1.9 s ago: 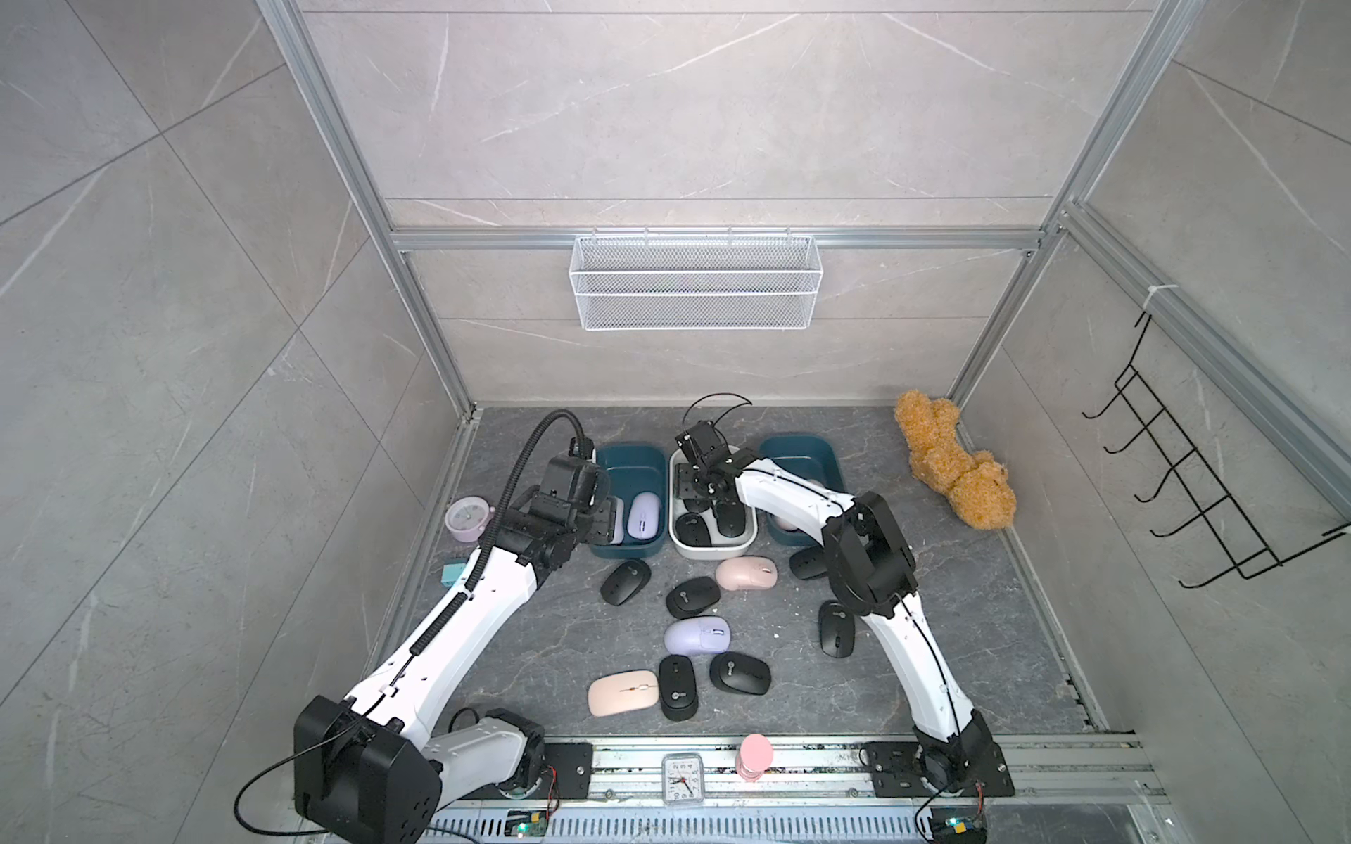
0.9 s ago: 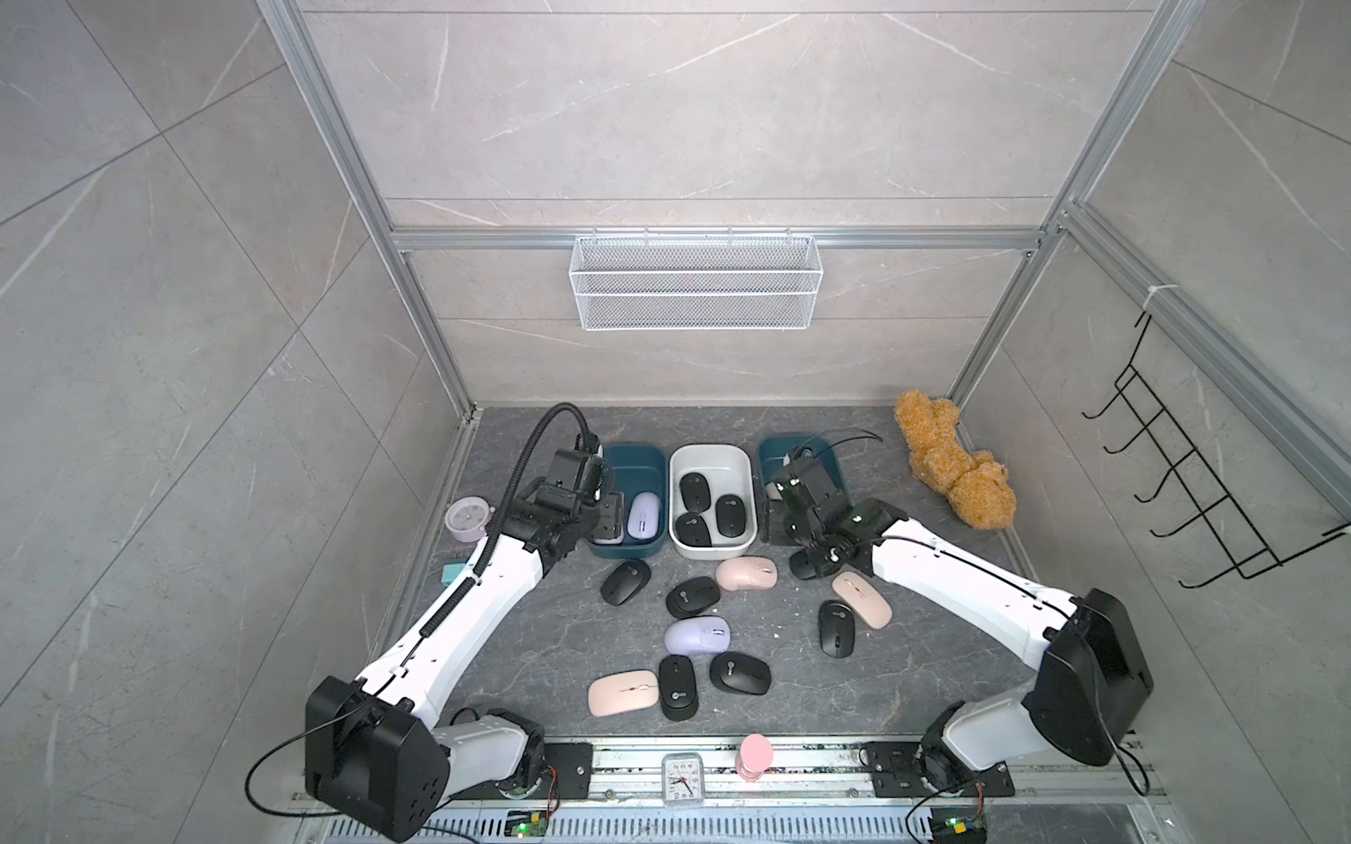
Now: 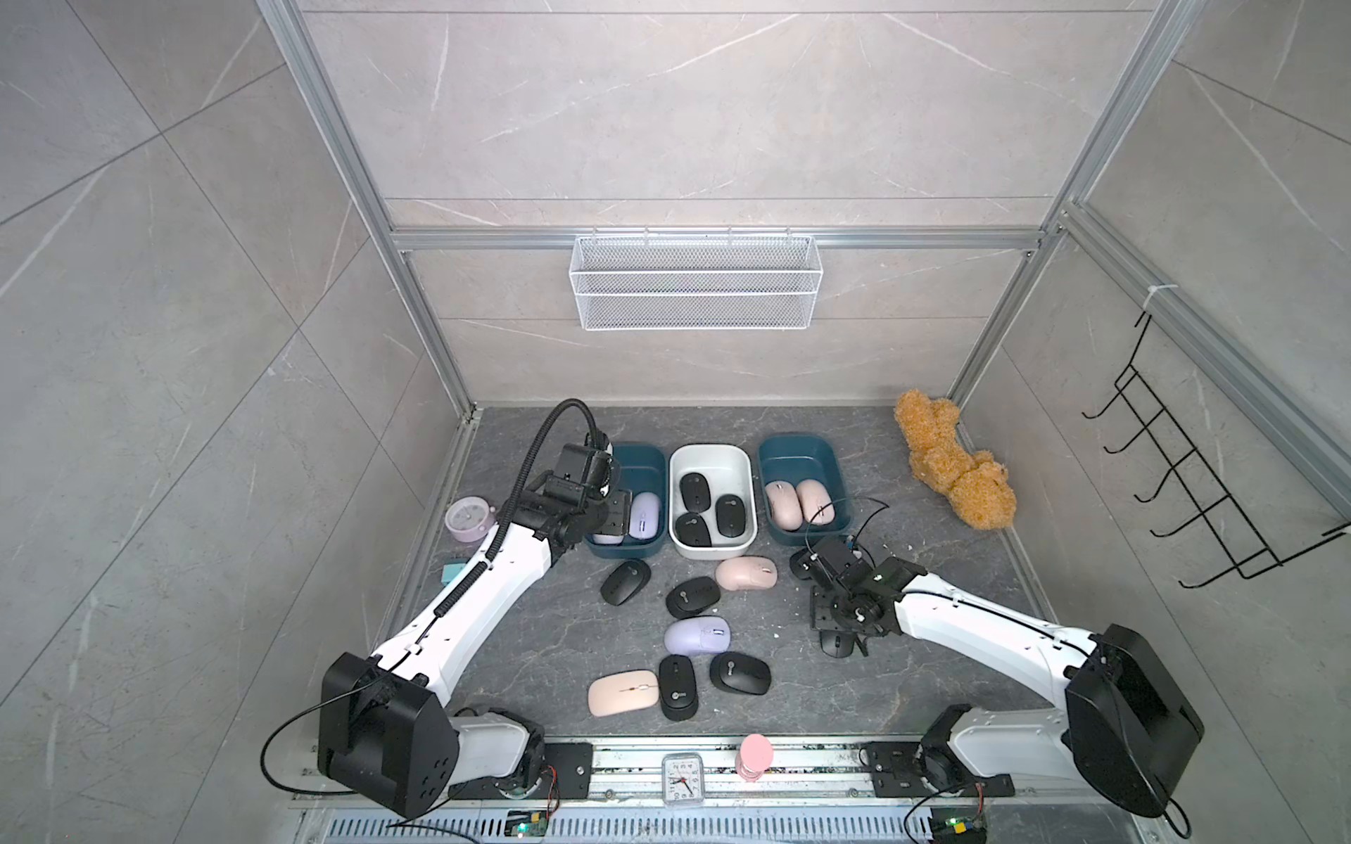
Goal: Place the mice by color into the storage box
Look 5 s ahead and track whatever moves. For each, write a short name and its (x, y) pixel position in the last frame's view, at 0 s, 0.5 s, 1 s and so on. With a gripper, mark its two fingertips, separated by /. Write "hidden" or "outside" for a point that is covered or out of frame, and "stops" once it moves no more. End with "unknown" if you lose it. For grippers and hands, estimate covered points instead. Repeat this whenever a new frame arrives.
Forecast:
black mouse: (836, 629) (836, 629) (833, 629) (832, 629) (830, 628) (821, 613) (800, 565) (754, 493) (713, 467) stops
robot's right gripper: (818, 613)/(856, 616) (816, 621)/(854, 625) (814, 624)/(850, 627) (812, 622)/(850, 625) (809, 621)/(847, 624) (807, 620)/(841, 623) (787, 555)/(821, 558) (732, 474)/(764, 475) (698, 457)/(728, 456) (703, 463)/(732, 460) (705, 470)/(734, 467)

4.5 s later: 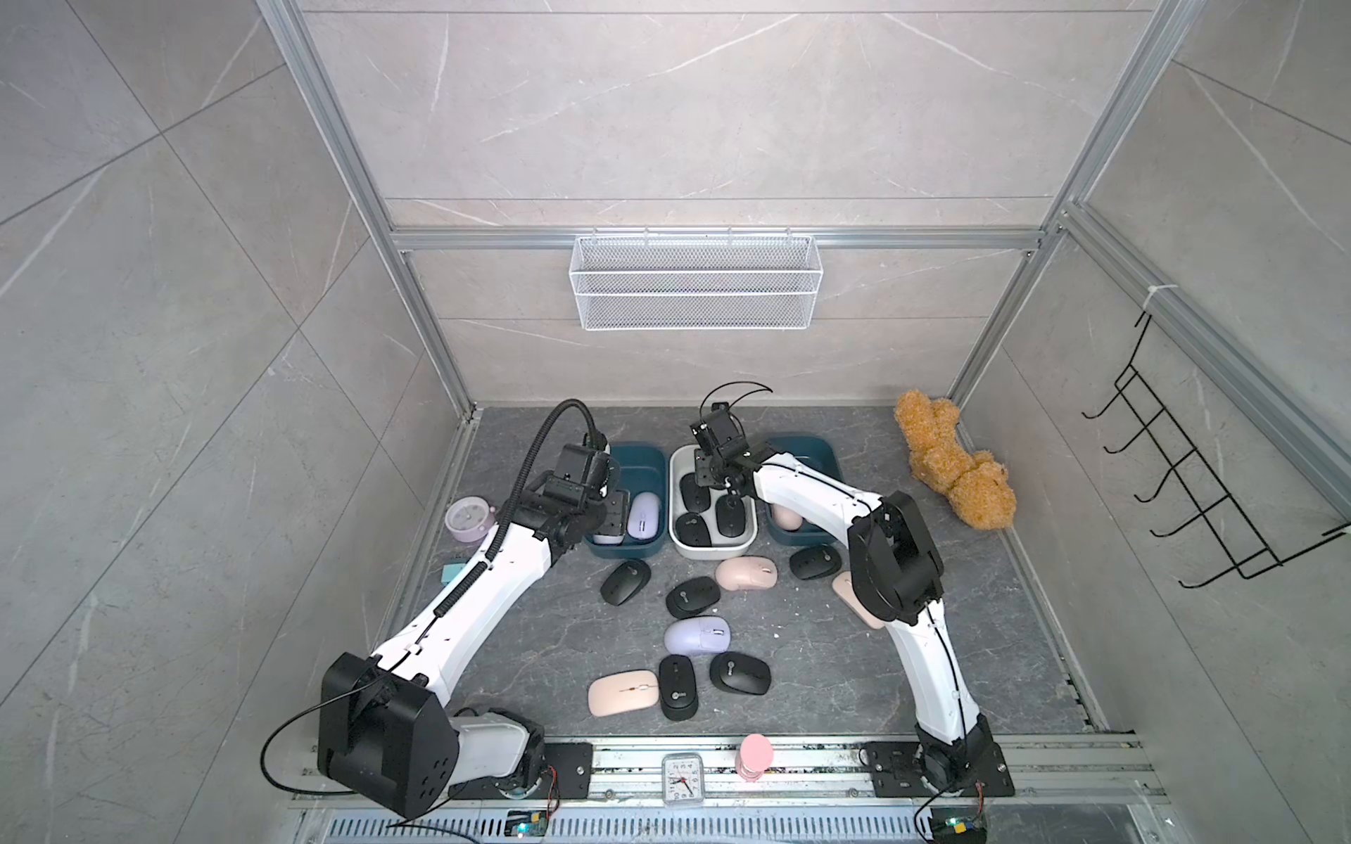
robot's right gripper: (703, 463)/(732, 460) (705, 470)/(734, 467) (707, 474)/(735, 472) (706, 478)/(734, 476) (706, 481)/(736, 479) (703, 476)/(735, 475) (727, 475)/(761, 476) (801, 541)/(839, 541) (840, 569)/(881, 577) (844, 573)/(879, 588) (830, 594)/(864, 607)

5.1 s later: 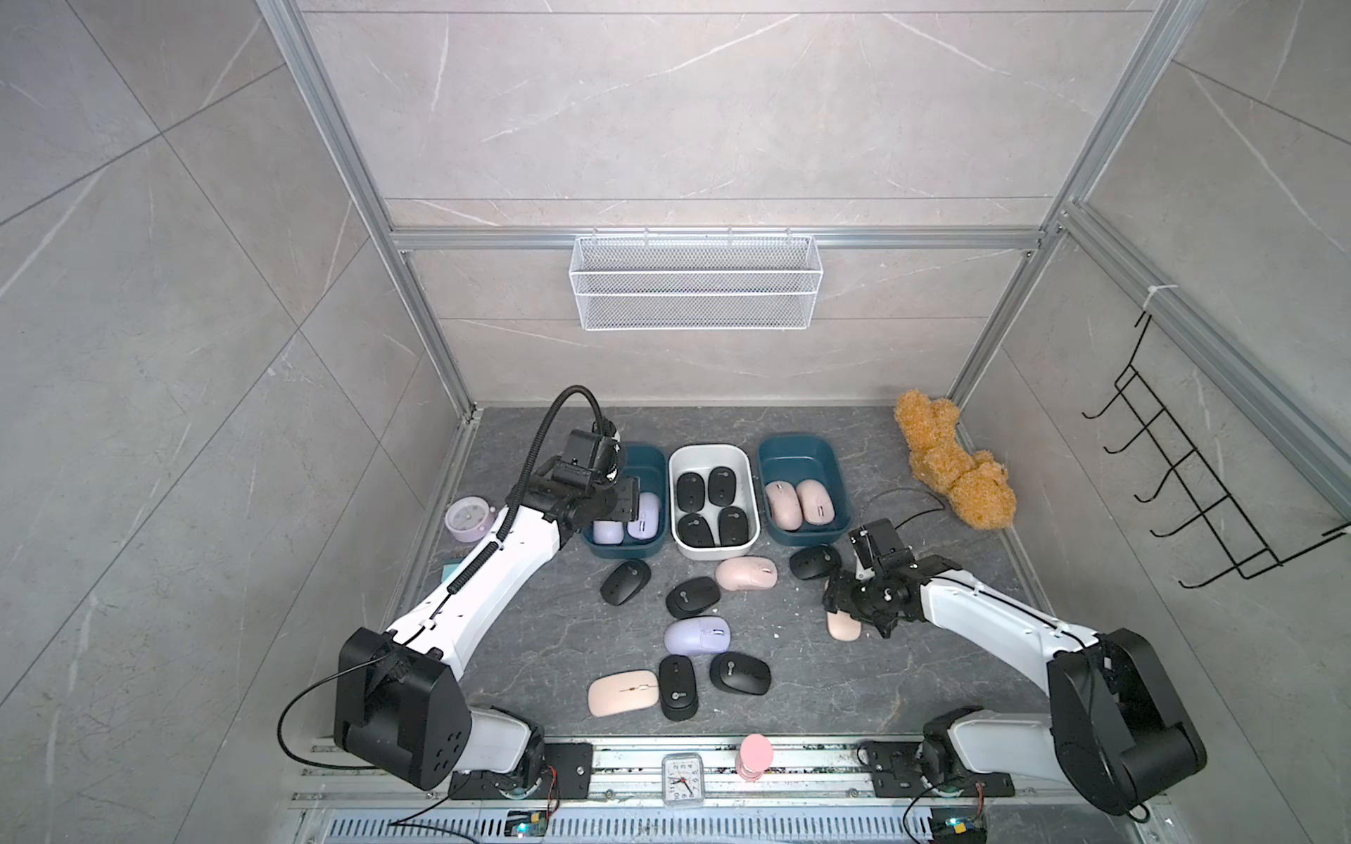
flat pink mouse: (844, 610) (842, 608) (842, 601) (841, 575) (825, 504) (804, 458) (787, 466) stops
robot's right gripper: (825, 600)/(860, 612) (823, 607)/(860, 613) (824, 605)/(857, 610) (828, 574)/(861, 579) (810, 503)/(843, 503) (790, 452)/(819, 454) (778, 452)/(805, 454) (772, 456)/(799, 458) (770, 457)/(797, 460) stops

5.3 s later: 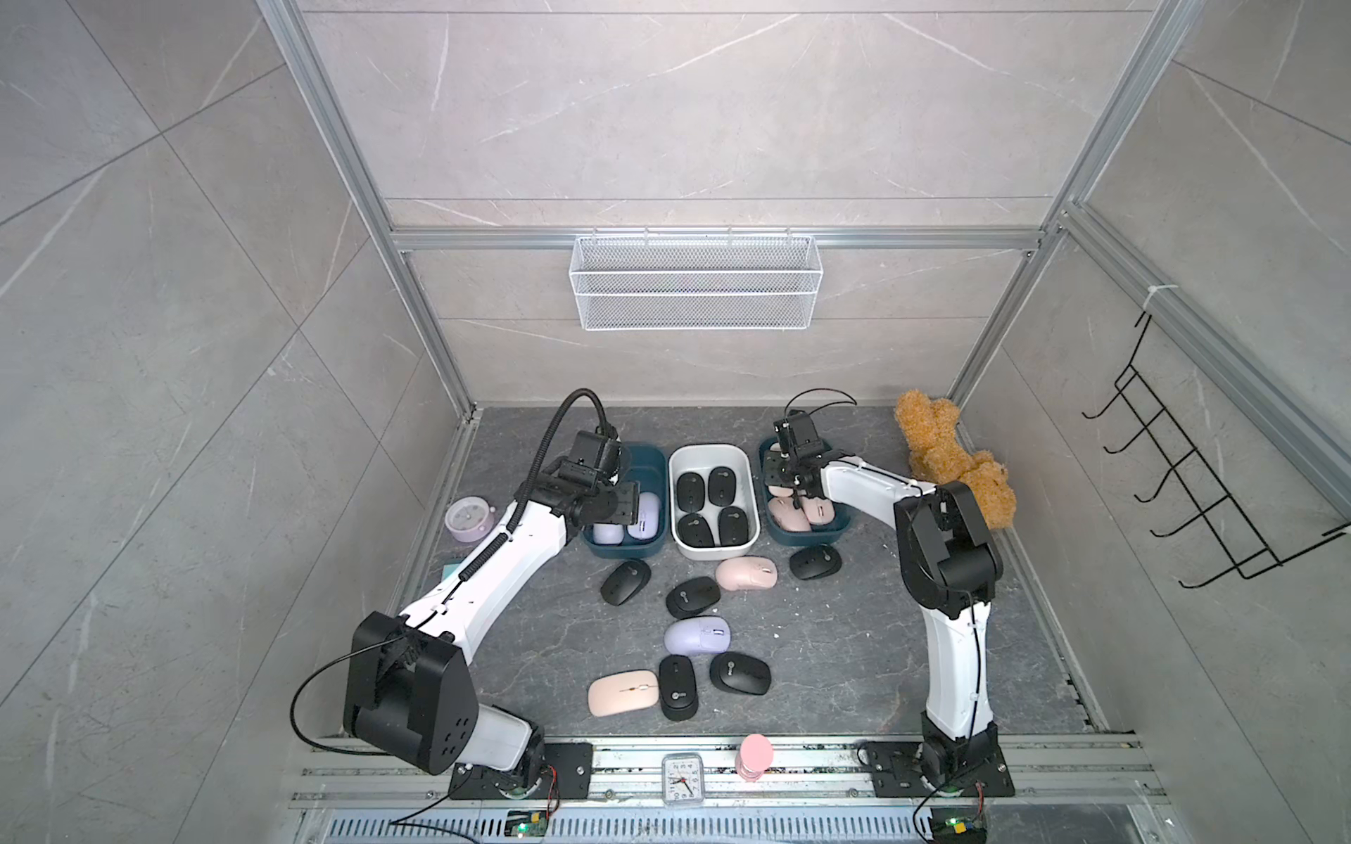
flat pink mouse: (623, 692) (623, 692) (623, 692) (623, 692) (623, 692) (623, 692) (623, 692) (623, 692) (623, 692) (621, 680) (629, 645)
robot's left gripper: (599, 500)/(633, 502) (599, 500)/(633, 502) (598, 499)/(632, 500) (597, 498)/(632, 499) (588, 504)/(623, 505) (530, 530)/(567, 521) (528, 546)/(563, 534) stops
robot's right gripper: (768, 468)/(794, 470) (766, 472)/(796, 474) (767, 466)/(798, 469) (765, 507)/(797, 507) (714, 591)/(742, 575) (631, 701)/(649, 661) (603, 728)/(615, 682) (606, 721)/(617, 673) (615, 716)/(624, 669) (613, 706)/(621, 669) (615, 677)/(628, 642)

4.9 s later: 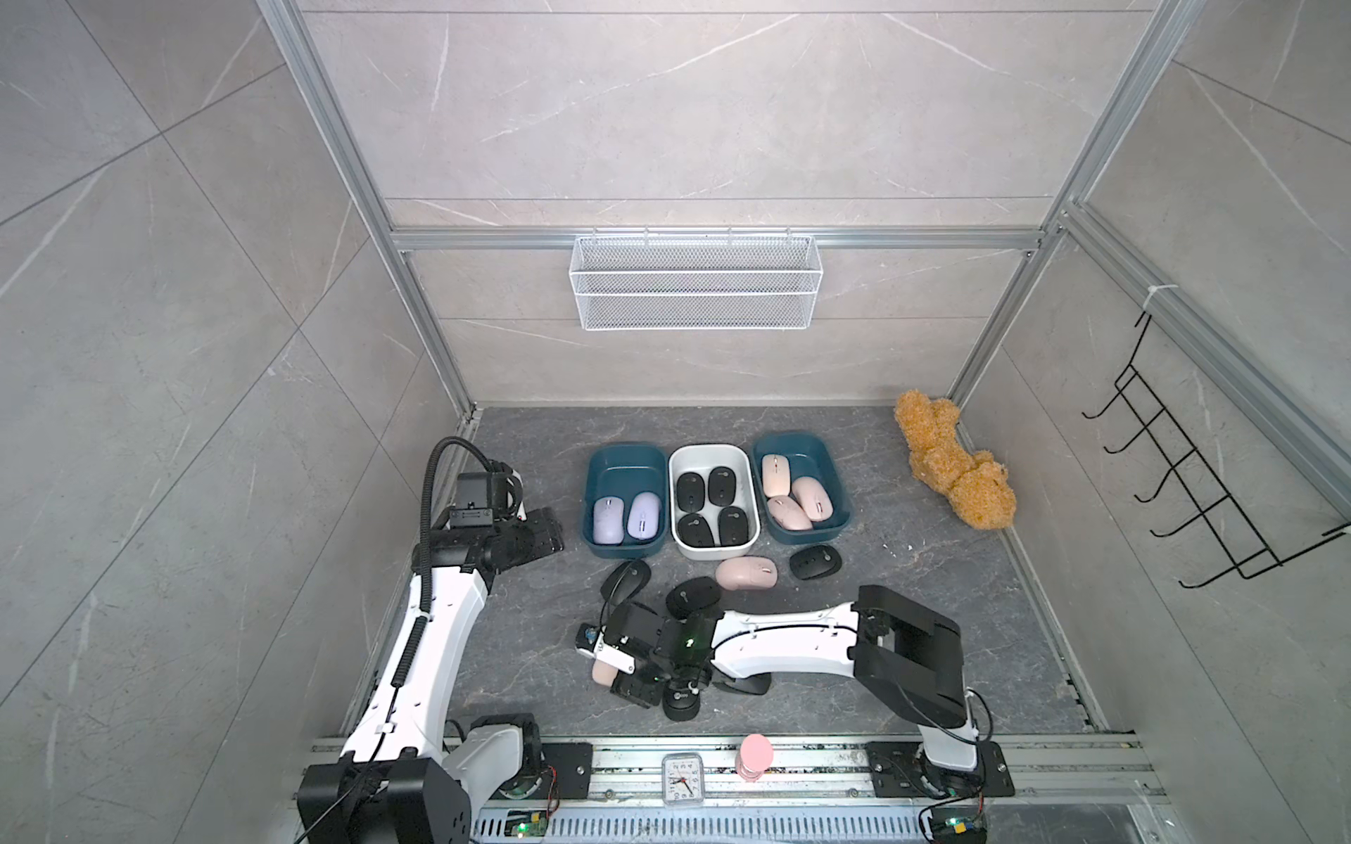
flat pink mouse: (625, 667) (644, 557) (718, 487) (780, 471) (804, 462) (803, 461) (802, 464) (802, 468) stops
robot's left gripper: (528, 543)/(562, 530) (532, 539)/(565, 526) (565, 505)/(599, 496) (571, 498)/(604, 490) stops
robot's right gripper: (616, 690)/(627, 655) (627, 591)/(650, 565) (696, 514)/(725, 499) (776, 468)/(807, 463) (795, 449)/(823, 449) (790, 443)/(817, 443) (792, 448)/(819, 450) (792, 449)/(819, 453) (795, 460)/(822, 464) stops

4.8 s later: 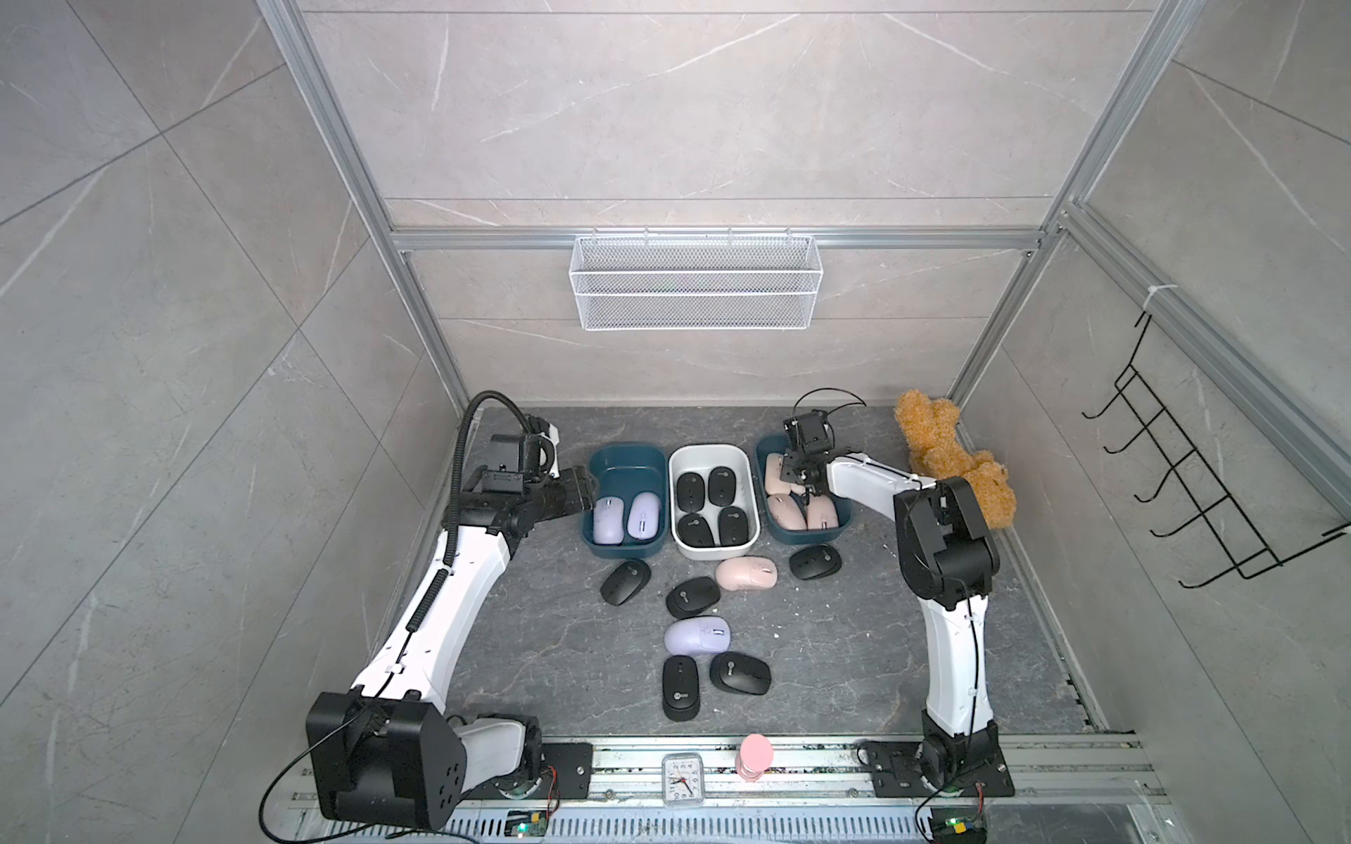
robot's left gripper: (564, 493)/(596, 484) (563, 492)/(595, 483) (563, 492)/(595, 483) (565, 505)/(598, 497) (604, 528)/(638, 528) (604, 554)/(638, 555) (603, 576)/(637, 577) (609, 576)/(642, 578) (616, 573)/(649, 575) (624, 576)/(658, 584) (625, 577)/(658, 585)
robot's right gripper: (792, 466)/(819, 470) (791, 466)/(820, 472) (789, 466)/(819, 472) (778, 468)/(811, 473) (779, 523)/(811, 526) (780, 529)/(811, 531) (777, 532)/(807, 535) stops

